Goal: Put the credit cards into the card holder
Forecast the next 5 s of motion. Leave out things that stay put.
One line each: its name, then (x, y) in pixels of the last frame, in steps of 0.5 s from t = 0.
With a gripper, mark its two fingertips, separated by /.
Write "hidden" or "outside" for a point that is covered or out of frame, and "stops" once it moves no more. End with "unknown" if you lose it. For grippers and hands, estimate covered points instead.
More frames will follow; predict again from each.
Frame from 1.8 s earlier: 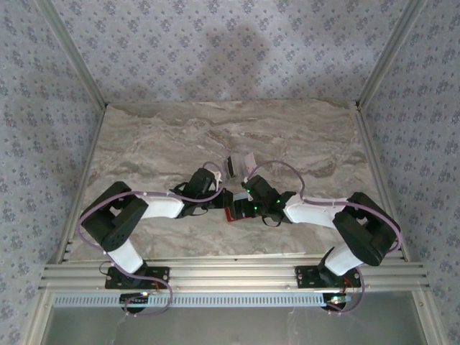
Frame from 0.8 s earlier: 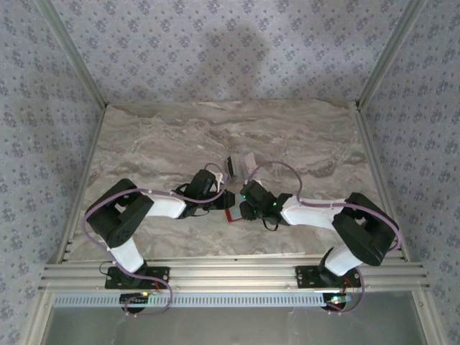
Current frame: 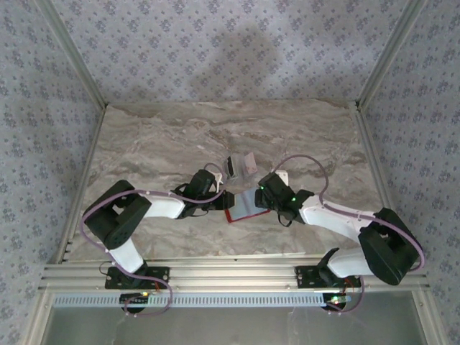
robot's left gripper: (232, 201)/(235, 200) (230, 198)/(235, 198) (214, 188)/(220, 187) (213, 184)/(219, 183) (220, 180)/(226, 179) (223, 179)/(229, 178) (223, 179)/(229, 178) (223, 179)/(229, 178) (223, 179)/(229, 178) (220, 174)/(225, 172) (238, 163)/(238, 163)
robot's right gripper: (261, 196)/(281, 197) (250, 175)/(265, 175) (244, 162)/(255, 161) (246, 164)/(256, 163) (244, 165)/(253, 164) (243, 165)/(252, 163) (237, 165)/(247, 163) (239, 164)/(245, 163) (245, 162)/(245, 162) (250, 162)/(251, 162) (255, 162)/(256, 162)

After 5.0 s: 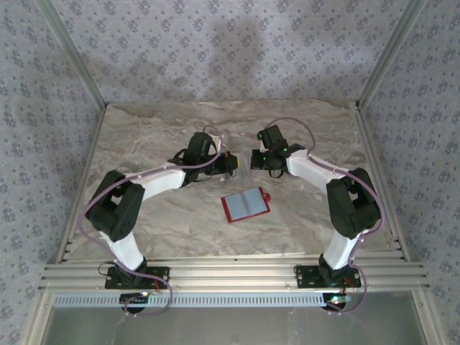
robot's left gripper: (239, 163)/(239, 163) (251, 163)/(251, 163) (256, 165)/(256, 165) (257, 165)/(257, 165) (258, 164)/(258, 164) (260, 163)/(260, 163) (260, 163)/(260, 163) (260, 163)/(260, 163) (259, 164)/(259, 164) (252, 168)/(253, 168) (241, 174)/(244, 174)
robot's right gripper: (255, 162)/(256, 162) (257, 162)/(258, 162) (258, 161)/(260, 161) (259, 162)/(262, 163) (260, 162)/(262, 162) (262, 162)/(263, 162) (263, 162)/(263, 162) (265, 161)/(266, 161) (267, 163)/(267, 163) (269, 161)/(269, 161) (274, 160)/(274, 160)

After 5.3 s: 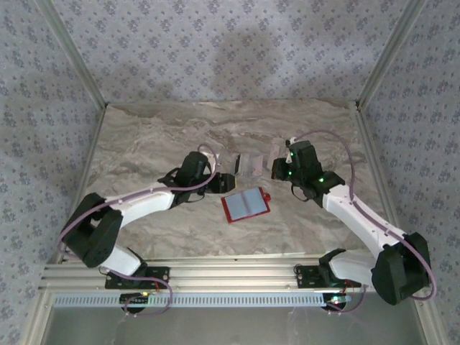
pale pink credit card: (274, 157) (254, 180) (253, 196) (254, 195) (254, 195) (252, 194) (250, 194) (248, 195) (249, 199) (251, 203) (253, 205)
robot's left gripper: (228, 182)/(236, 182) (209, 198)/(221, 197) (220, 206)/(231, 206) (224, 201)/(231, 202) (223, 195)/(229, 196) (223, 195)/(228, 196) (223, 195)/(228, 196) (223, 195)/(228, 196) (223, 195)/(228, 196) (228, 198)/(233, 199) (227, 200)/(233, 201)
robot's right gripper: (275, 165)/(275, 165) (257, 189)/(258, 189) (256, 202)/(257, 202) (255, 202)/(255, 202) (261, 202)/(261, 202) (256, 200)/(256, 200) (255, 200)/(255, 200) (254, 201)/(254, 201) (255, 205)/(255, 205) (257, 210)/(257, 210) (259, 211)/(260, 211)

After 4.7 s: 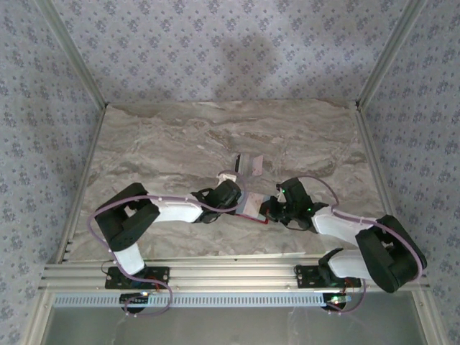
pale pink credit card: (252, 204) (253, 205) (252, 206) (252, 208) (252, 205) (250, 204) (247, 203) (243, 204) (240, 206) stops
robot's left gripper: (227, 199)/(233, 200) (227, 200)/(233, 201) (227, 200)/(232, 201) (227, 200)/(232, 201) (227, 200)/(233, 201) (227, 200)/(232, 201) (227, 201)/(233, 203) (227, 202)/(234, 204) (223, 207)/(228, 208) (219, 213)/(223, 213) (222, 211)/(224, 211)
robot's right gripper: (259, 211)/(259, 211) (259, 211)/(259, 211) (259, 211)/(259, 212) (259, 213)/(259, 213) (258, 208)/(258, 208) (257, 207)/(257, 207) (256, 206)/(256, 207) (249, 208)/(250, 208) (250, 208)/(250, 208) (248, 209)/(249, 209) (246, 206)/(246, 206)

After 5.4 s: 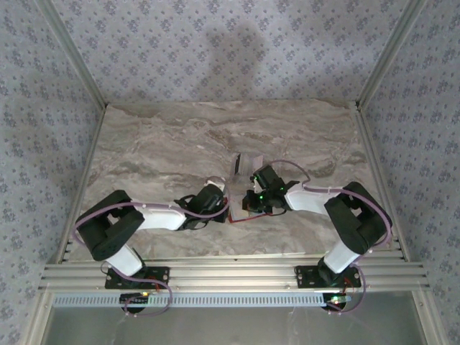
red card holder wallet: (249, 206) (251, 206) (253, 206) (255, 206) (255, 206) (254, 206) (250, 206) (246, 205) (242, 205) stops
robot's left gripper: (224, 210)/(227, 210) (226, 208)/(228, 208) (228, 207)/(230, 207) (229, 206)/(231, 207) (230, 206)/(233, 206) (231, 205)/(233, 206) (233, 205)/(235, 205) (227, 203)/(232, 203) (200, 214)/(208, 213) (210, 202)/(218, 203) (240, 200)/(245, 202)
robot's right gripper: (243, 207)/(244, 208) (249, 200)/(254, 201) (263, 194)/(281, 196) (273, 198)/(276, 198) (267, 197)/(279, 198) (278, 200)/(281, 200) (262, 192)/(262, 192) (228, 196)/(232, 196) (216, 200)/(230, 199) (233, 182)/(251, 184) (256, 196)/(274, 200)

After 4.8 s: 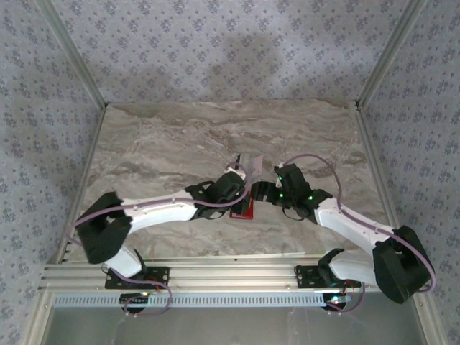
red card holder wallet: (241, 205) (236, 203) (234, 201) (234, 201) (234, 200) hidden (264, 208) (260, 210) stops
robot's left gripper: (240, 198)/(247, 200) (232, 196)/(236, 197) (226, 197)/(230, 197) (226, 197)/(230, 197) (214, 201)/(223, 201) (202, 200)/(214, 200) (201, 202)/(213, 202) (201, 204)/(213, 204) (232, 202)/(247, 207) (238, 204)/(253, 210) (237, 203)/(252, 209)
robot's right gripper: (253, 191)/(271, 195) (251, 200)/(269, 204) (242, 205)/(256, 206) (235, 199)/(242, 201) (237, 199)/(238, 199) (277, 197)/(278, 197) (263, 207)/(269, 204) (239, 206)/(254, 200) (270, 202)/(280, 201) (269, 201)/(274, 200) (269, 199)/(269, 199)

